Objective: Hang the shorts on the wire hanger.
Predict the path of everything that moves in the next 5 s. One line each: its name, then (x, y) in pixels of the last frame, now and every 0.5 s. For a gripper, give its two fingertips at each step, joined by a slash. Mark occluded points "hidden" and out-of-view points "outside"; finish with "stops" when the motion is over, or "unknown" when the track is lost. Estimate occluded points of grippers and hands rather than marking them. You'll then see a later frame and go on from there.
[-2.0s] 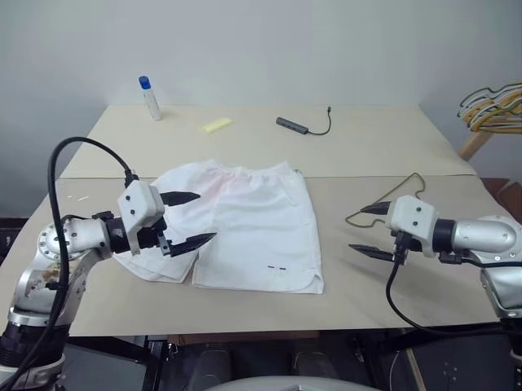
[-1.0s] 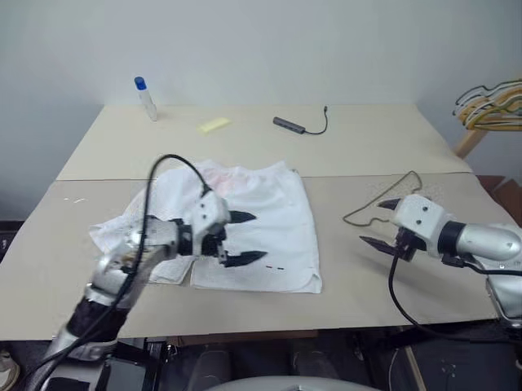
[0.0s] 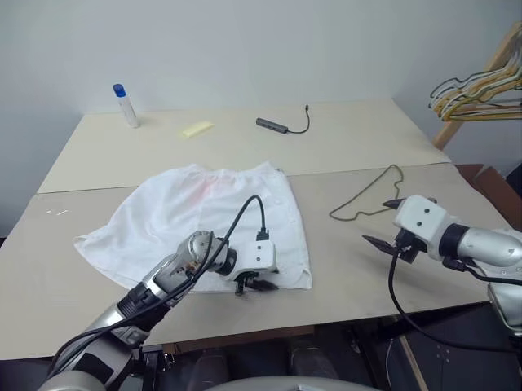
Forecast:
white shorts: (208, 231) (192, 225) (176, 216) (167, 220) (165, 221) (174, 214) (221, 176) (224, 201) (210, 236) (208, 243) (206, 245)
green wire hanger: (378, 198) (376, 198) (388, 200) (378, 197) (378, 197) (377, 197) (375, 196) (347, 195) (374, 203) stops
left gripper: (278, 272)/(279, 288) (229, 265)/(229, 273) (164, 248)/(163, 252) (162, 255)/(161, 260) (162, 260)/(160, 265) (169, 248)/(167, 253) (205, 183)/(205, 188) (175, 222)/(172, 226) (143, 288)/(139, 292) (136, 288)/(124, 305) (171, 239)/(161, 273)
right gripper: (383, 204)/(362, 236) (380, 203)/(360, 234) (365, 199)/(347, 230) (286, 187)/(285, 218) (263, 196)/(264, 211) (263, 195)/(264, 200) (309, 171)/(310, 175) (308, 228)/(308, 232) (303, 248)/(303, 253) (294, 269)/(299, 279) (327, 230)/(318, 245)

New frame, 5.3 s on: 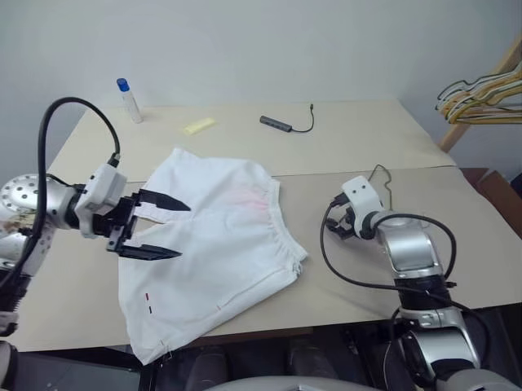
white shorts: (205, 247) (200, 250) (196, 253) stops
green wire hanger: (374, 204) (372, 202) (371, 200) (370, 200) (367, 199) (338, 171) (298, 141) (280, 147) (272, 153) (257, 143) (219, 112)
left gripper: (192, 209)/(183, 254) (206, 207)/(200, 254) (212, 210)/(207, 257) (220, 209)/(217, 257) (232, 192)/(238, 235) (251, 169)/(258, 188) (266, 150)/(272, 148) (263, 149)/(267, 148) (263, 150)/(266, 150) (247, 141)/(250, 141) (205, 113)/(208, 115)
right gripper: (347, 207)/(330, 224) (363, 207)/(345, 218) (370, 210)/(356, 216) (362, 215)/(358, 218) (364, 217)/(360, 220) (342, 202)/(338, 204) (310, 185)/(307, 187) (298, 191)/(295, 194) (293, 196)/(288, 202) (311, 193)/(300, 204) (322, 207)/(317, 213)

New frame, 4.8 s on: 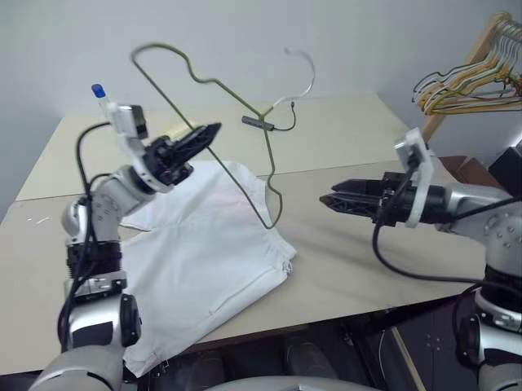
white shorts: (196, 253) (196, 253) (196, 253) (196, 253) (196, 253) (196, 253) (196, 252) (199, 251) (201, 250) (206, 247) (216, 241)
green wire hanger: (231, 124) (223, 109) (229, 108) (230, 114) (264, 138) (314, 176) (327, 221) (316, 216) (306, 211) (298, 200) (294, 184)
left gripper: (219, 123)/(222, 124) (209, 109)/(212, 111) (215, 108)/(218, 110) (217, 118)/(221, 120) (213, 155)/(220, 168) (208, 198)/(218, 227) (207, 206)/(215, 237) (209, 212)/(216, 243) (210, 218)/(218, 249) (209, 224)/(217, 255) (208, 225)/(217, 256)
right gripper: (331, 188)/(319, 199) (294, 213)/(289, 221) (270, 218)/(267, 224) (265, 219)/(263, 223) (288, 229)/(287, 233) (327, 249)/(325, 252) (349, 275)/(347, 278) (341, 267)/(340, 270) (333, 260)/(332, 263) (326, 248)/(325, 251) (319, 232)/(318, 235)

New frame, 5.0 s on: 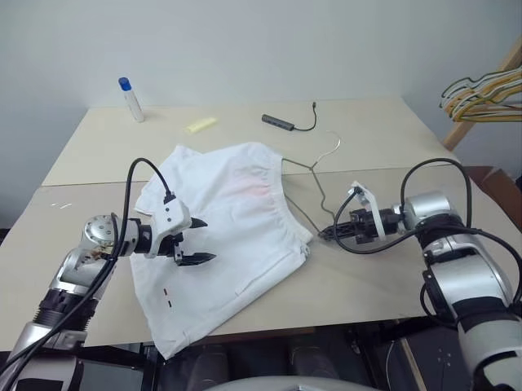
white shorts: (216, 241) (210, 243) (206, 246) (201, 250) (198, 253) (198, 253) (198, 253) (198, 252) (198, 250) (197, 249) (224, 243)
green wire hanger: (294, 184) (276, 178) (263, 178) (252, 182) (245, 187) (245, 188) (241, 186) (239, 182) (236, 178) (234, 174) (237, 178)
left gripper: (208, 225)/(217, 256) (201, 171)/(210, 207) (199, 151)/(209, 187) (206, 160)/(211, 192) (210, 168)/(213, 195) (209, 176)/(216, 190) (206, 177)/(211, 188) (204, 174)/(210, 184) (202, 172)/(208, 181) stops
right gripper: (319, 232)/(318, 235) (315, 224)/(313, 227) (311, 219)/(309, 221) (307, 217)/(304, 220) (304, 218)/(302, 221) (304, 218)/(303, 222) (312, 200)/(307, 218) (315, 201)/(305, 221) (302, 220)/(297, 231) (290, 239)/(288, 242) (318, 217)/(317, 220)

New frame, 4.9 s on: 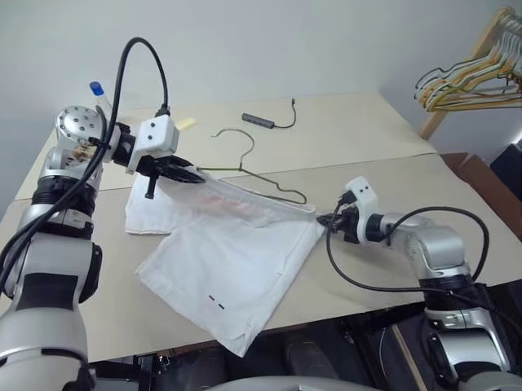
white shorts: (223, 243) (228, 243) (235, 243) (237, 235) (240, 235) (241, 235) (241, 235) (244, 229) (314, 208) (445, 183) (451, 182)
green wire hanger: (235, 179) (243, 172) (239, 185) (242, 173) (243, 173) (241, 173) (245, 173) (265, 162) (367, 142) hidden hidden
left gripper: (201, 172)/(206, 181) (208, 168)/(214, 176) (204, 178)/(209, 186) (206, 166)/(211, 173) (206, 166)/(211, 173) (203, 166)/(209, 174) (205, 156)/(211, 171) (207, 105)/(214, 151) (216, 115)/(232, 154) (237, 121)/(249, 164) (237, 115)/(250, 159)
right gripper: (317, 217)/(316, 220) (321, 217)/(321, 220) (328, 210)/(327, 213) (308, 176)/(305, 181) (302, 171)/(295, 183) (299, 173)/(286, 195) (296, 180)/(286, 191) (306, 186)/(301, 191) (385, 179)/(382, 182) (499, 165)/(488, 169) outside

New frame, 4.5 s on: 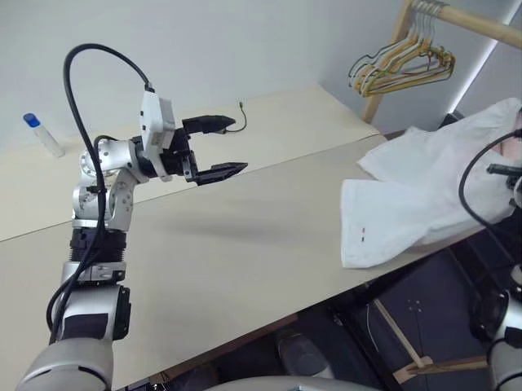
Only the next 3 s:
white shorts: (445, 183) (451, 182) (457, 180) (461, 179) (462, 179) (469, 184) (506, 231)
left gripper: (237, 121)/(249, 164) (237, 115)/(250, 159) (237, 110)/(251, 155) (236, 105)/(250, 151) (232, 103)/(249, 149) (208, 116)/(230, 154) (188, 152)/(214, 182)
right gripper: (499, 165)/(488, 169) outside outside outside outside (440, 55)/(488, 53) (359, 128)/(328, 152)

